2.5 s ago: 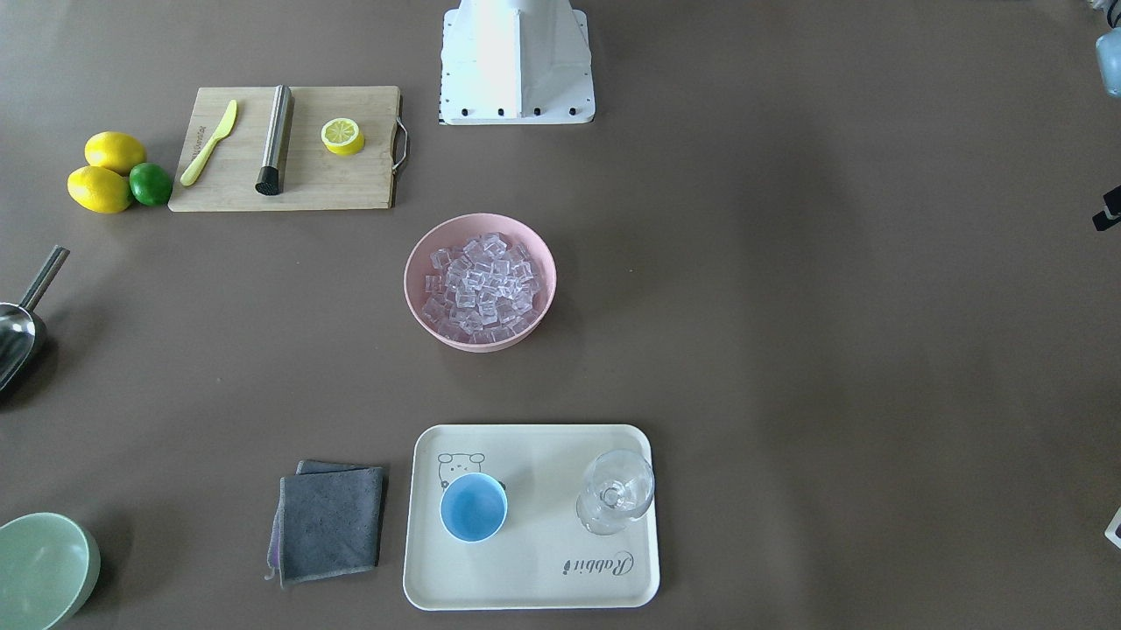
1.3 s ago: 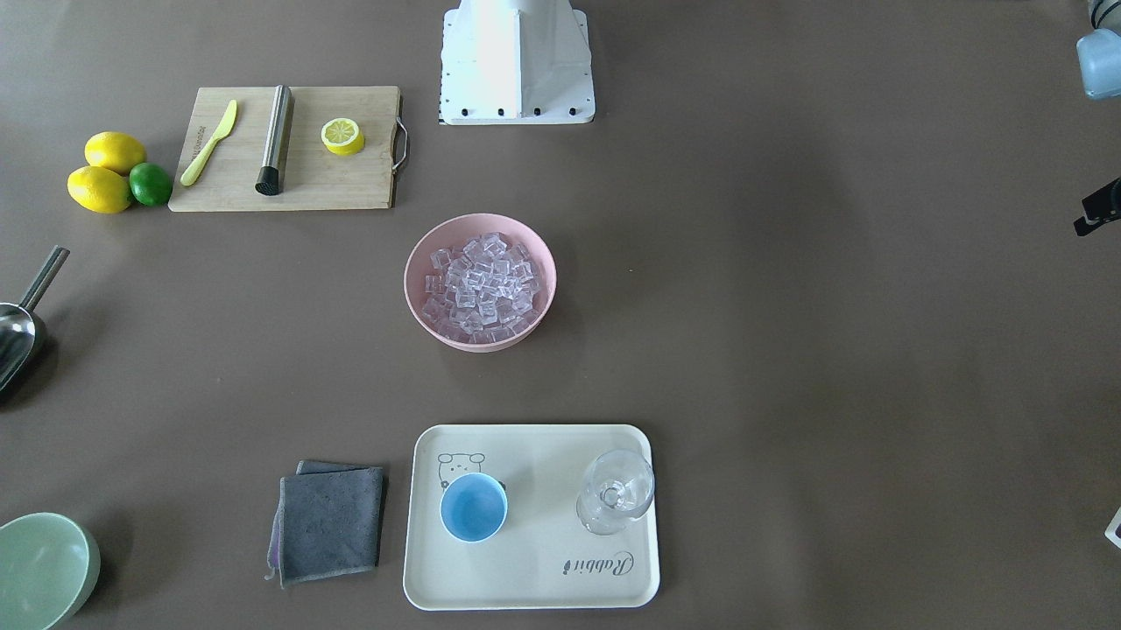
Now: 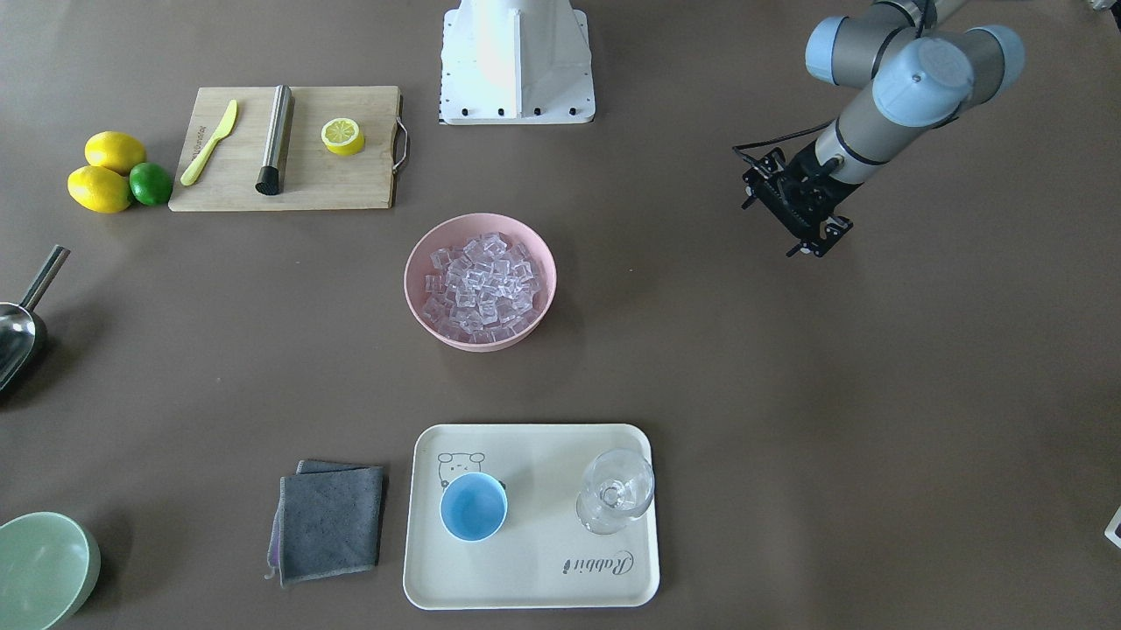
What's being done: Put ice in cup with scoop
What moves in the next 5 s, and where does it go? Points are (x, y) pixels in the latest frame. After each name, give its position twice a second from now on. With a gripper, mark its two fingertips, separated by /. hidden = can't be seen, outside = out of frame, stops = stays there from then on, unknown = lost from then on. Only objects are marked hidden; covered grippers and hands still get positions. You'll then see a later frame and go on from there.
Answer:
metal ice scoop: (14, 333) (14, 333) (14, 333) (14, 333) (14, 331) (14, 328) (22, 329) (46, 322) (108, 277) (171, 232) (236, 226)
robot's left gripper: (794, 252)/(753, 209) (691, 253)/(664, 204) (632, 274)/(612, 222) (593, 294)/(577, 240) (585, 311)/(567, 258) (572, 325)/(554, 272) (555, 313)/(540, 260) (547, 310)/(532, 257) stops
robot's right gripper: outside (21, 296)/outside (60, 303)/(3, 285) (80, 298)/(24, 280) (73, 293)/(41, 283) (58, 284)/(44, 280) (67, 262)/(50, 259) (77, 271)/(59, 279) (92, 272)/(78, 285) (94, 217)/(86, 233) (150, 210)/(145, 227)

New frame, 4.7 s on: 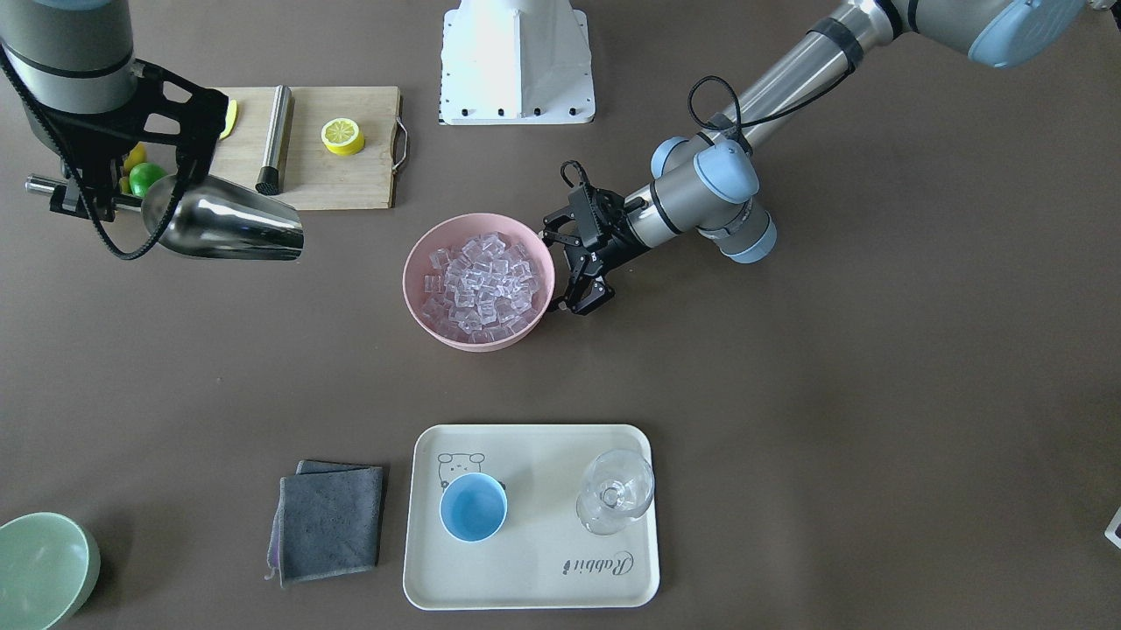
metal ice scoop: (196, 214) (264, 236) (325, 254) (350, 256) (373, 257) (377, 260) (388, 270) (401, 282) (416, 289) (433, 290) (435, 286)
robot's right gripper: (111, 203)/(105, 219) (190, 224)/(188, 242) (273, 229)/(273, 246) (303, 223)/(303, 239) (296, 227)/(294, 243) (299, 230)/(297, 246) (312, 238)/(310, 253) (326, 248)/(324, 263) (349, 261)/(347, 277) (375, 254)/(372, 268) (368, 256)/(365, 270)

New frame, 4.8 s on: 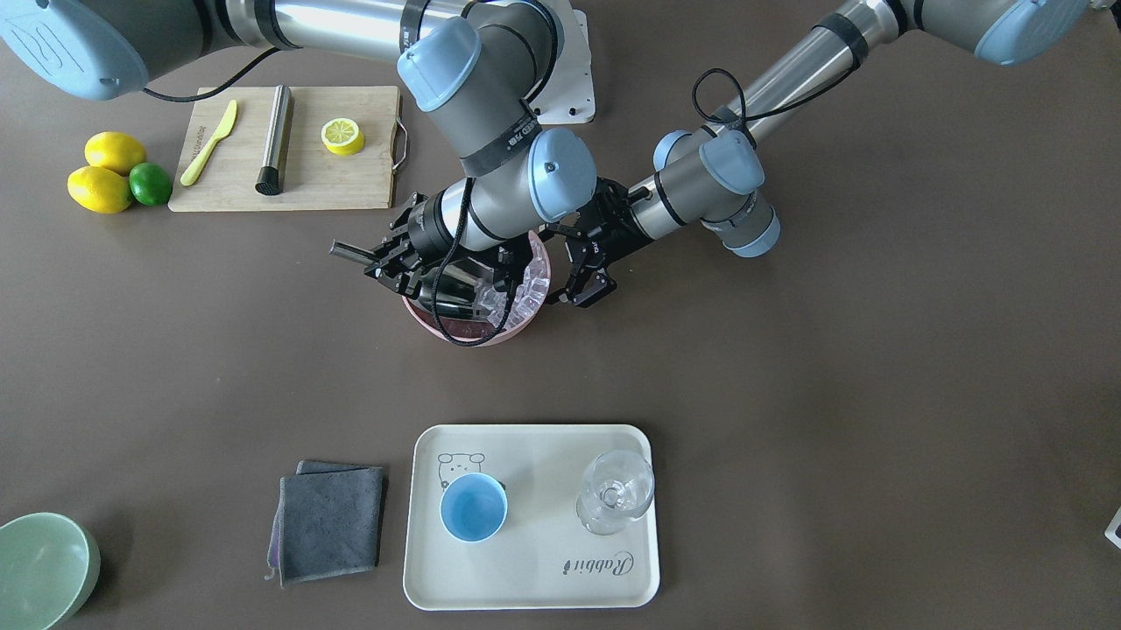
metal ice scoop: (445, 290) (415, 277) (415, 274) (416, 271) (416, 268) (410, 265) (400, 316) (390, 383) (379, 450) stops
pink bowl of ice: (475, 277) (450, 273) (452, 279) (457, 285) stops
robot's left gripper: (541, 301)/(526, 248) (541, 302)/(526, 249) (542, 302)/(527, 250) (542, 304)/(527, 251) (543, 306)/(527, 253) (543, 306)/(527, 253) (555, 300)/(537, 247) (611, 289)/(586, 238) (686, 297)/(649, 250) (774, 315)/(725, 277) (833, 317)/(778, 286)
robot's right gripper: (376, 256)/(374, 270) (348, 253)/(344, 267) (356, 271)/(351, 283) (369, 268)/(362, 278) (356, 250)/(349, 261) (330, 253)/(321, 264) (288, 279)/(275, 290) (291, 337)/(276, 349) (320, 351)/(304, 362) (330, 364)/(314, 376) (347, 355)/(332, 368)

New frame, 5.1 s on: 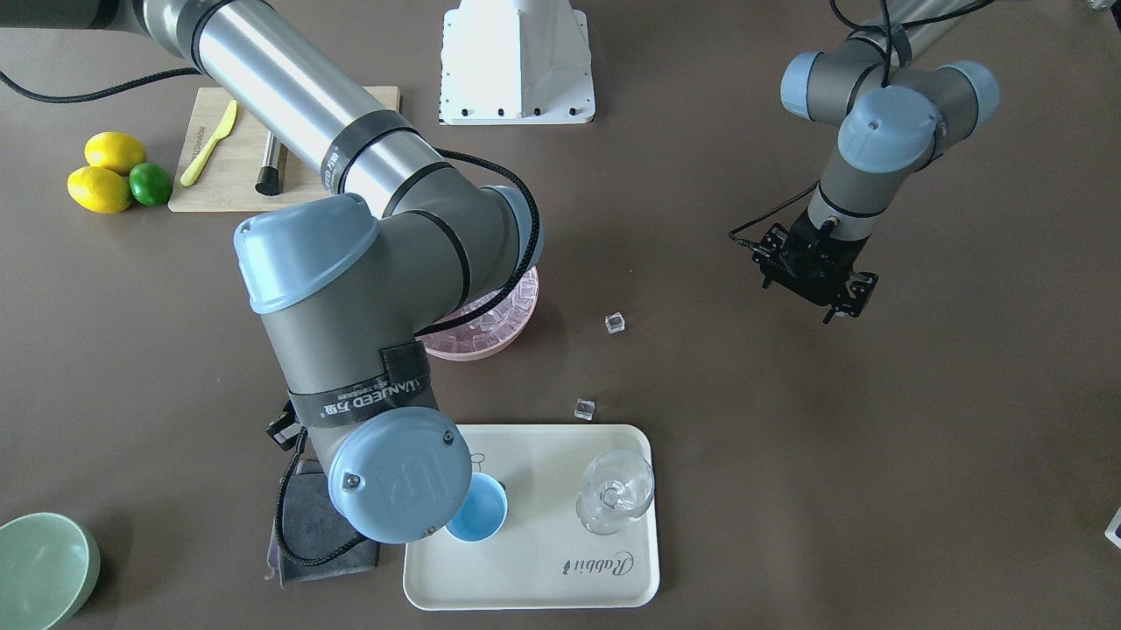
metal ice scoop: (375, 448) (380, 429) (382, 423) (375, 426) (343, 428) (164, 380) (85, 340) (36, 302) (25, 313) (30, 343) (32, 344)
robot's left gripper: (843, 316)/(788, 285) (942, 302)/(881, 278) (1046, 277)/(981, 265) (1119, 253)/(1058, 249) outside/(1105, 237) outside outside stops
robot's right gripper: (351, 352)/(336, 365) (347, 346)/(333, 359) (344, 344)/(330, 357) (341, 353)/(326, 367) (249, 344)/(231, 357) (120, 294)/(99, 303) (74, 234)/(53, 237) (49, 231)/(31, 232) (53, 265)/(37, 267) (66, 283)/(49, 284) (84, 290)/(26, 296)

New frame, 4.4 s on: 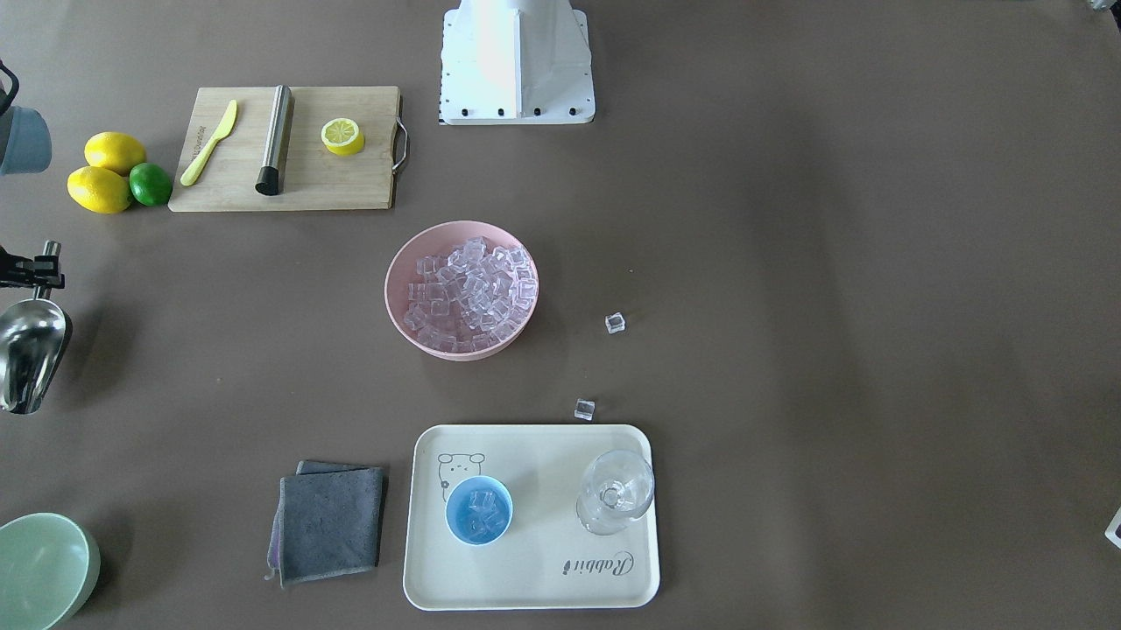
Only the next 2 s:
robot's right gripper: (65, 281)/(49, 283) (84, 288)/(30, 294) outside outside outside

